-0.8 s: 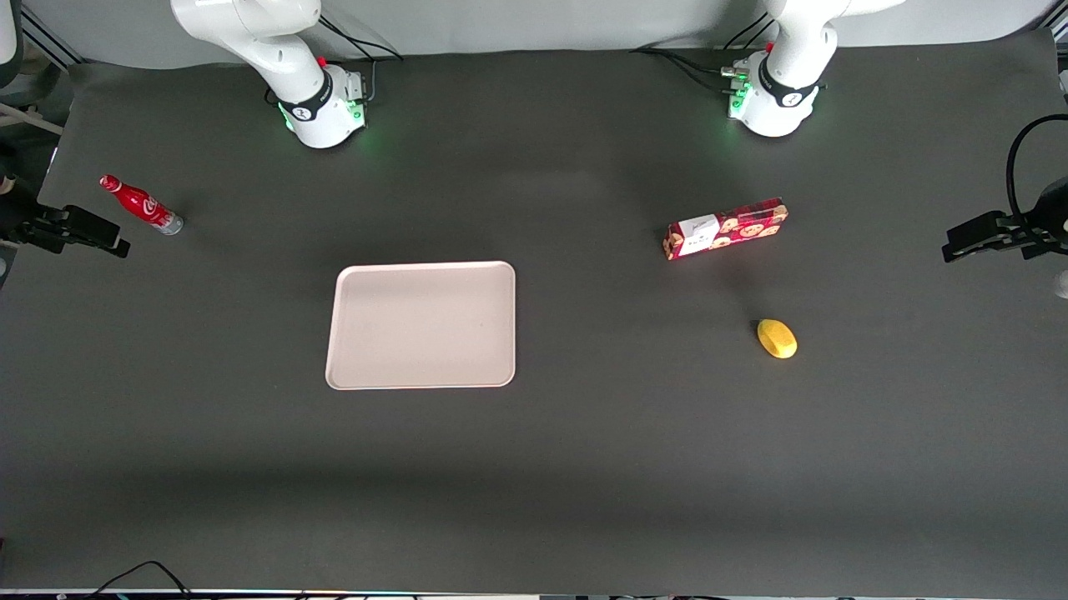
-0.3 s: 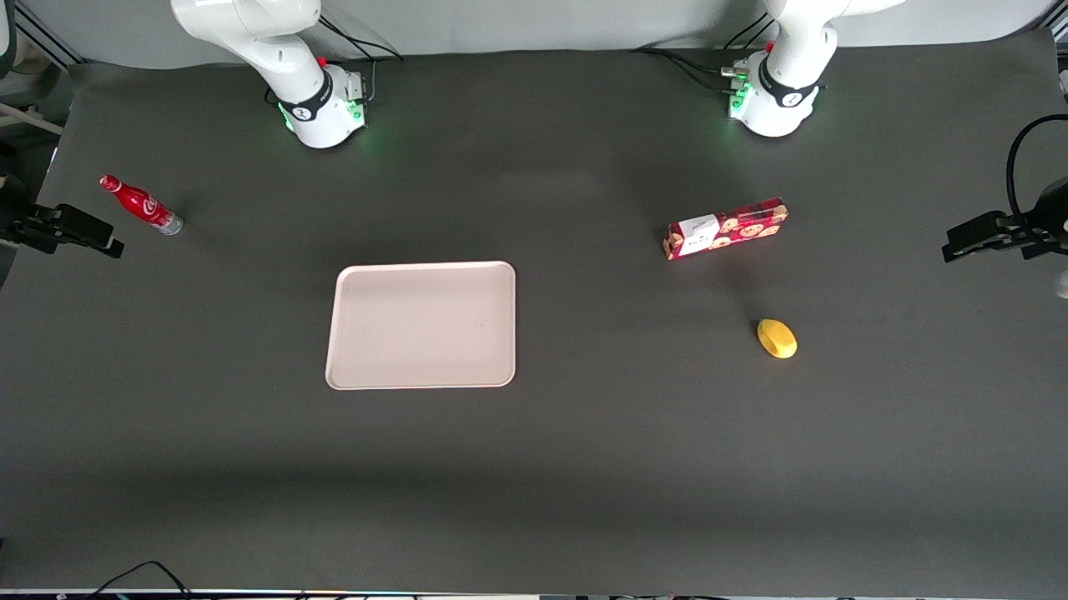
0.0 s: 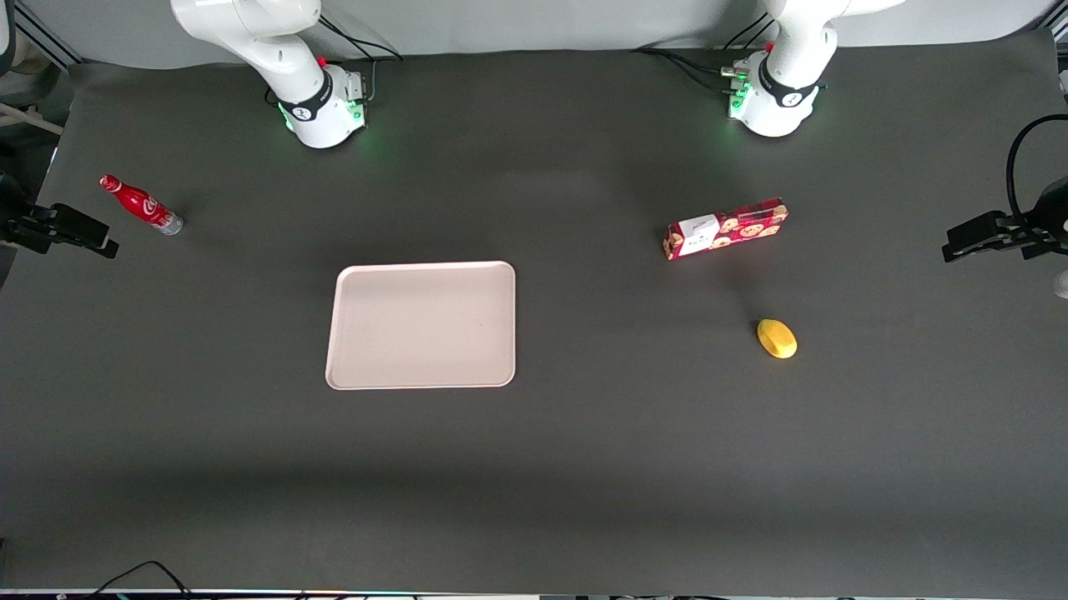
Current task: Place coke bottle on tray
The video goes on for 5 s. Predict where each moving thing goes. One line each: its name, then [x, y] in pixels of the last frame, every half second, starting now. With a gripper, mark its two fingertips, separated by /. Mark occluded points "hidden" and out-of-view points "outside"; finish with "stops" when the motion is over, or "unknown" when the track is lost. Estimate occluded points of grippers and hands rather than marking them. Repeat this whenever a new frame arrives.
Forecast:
gripper: [54, 248]/[114, 252] [63, 234]/[126, 238] [58, 189]/[110, 194] [67, 176]/[109, 182] [84, 167]/[121, 173] [95, 170]/[130, 175] [100, 186]/[135, 190] [105, 192]/[131, 195] [112, 195]/[124, 197] [94, 188]/[106, 189] [22, 174]/[38, 174]

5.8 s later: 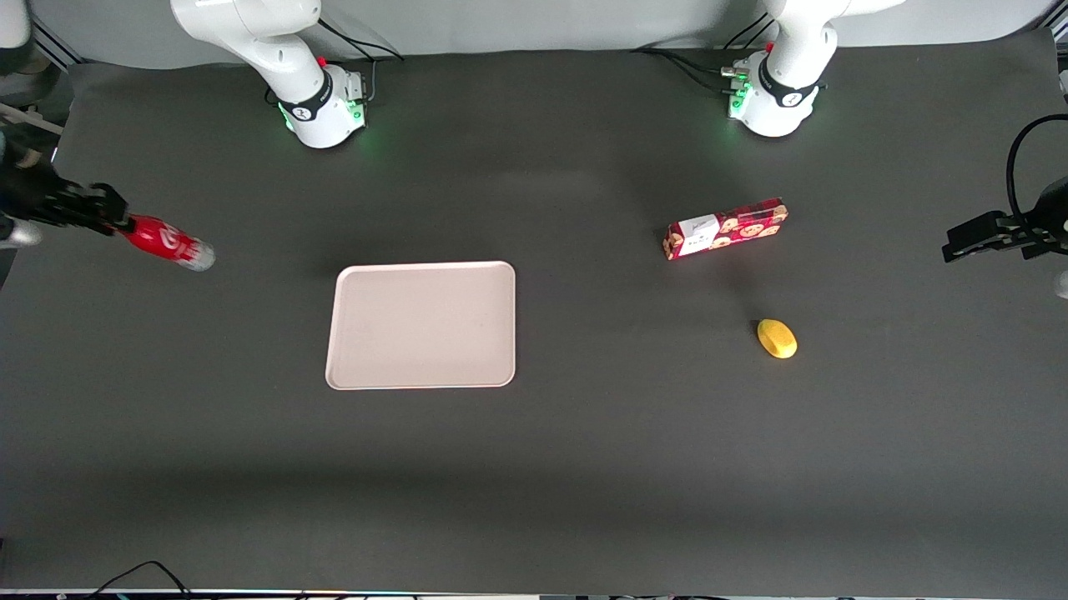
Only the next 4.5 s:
red coke bottle: [164, 240] [269, 301] [329, 347] [345, 356] stops
gripper: [122, 233]/[140, 231] [237, 293]/[254, 294] [301, 344]/[317, 345] [318, 349]/[333, 351] [318, 349]/[334, 351] [302, 343]/[345, 349] [292, 336]/[339, 342] [181, 277]/[238, 278] [114, 246]/[175, 251] [84, 260]/[142, 270]

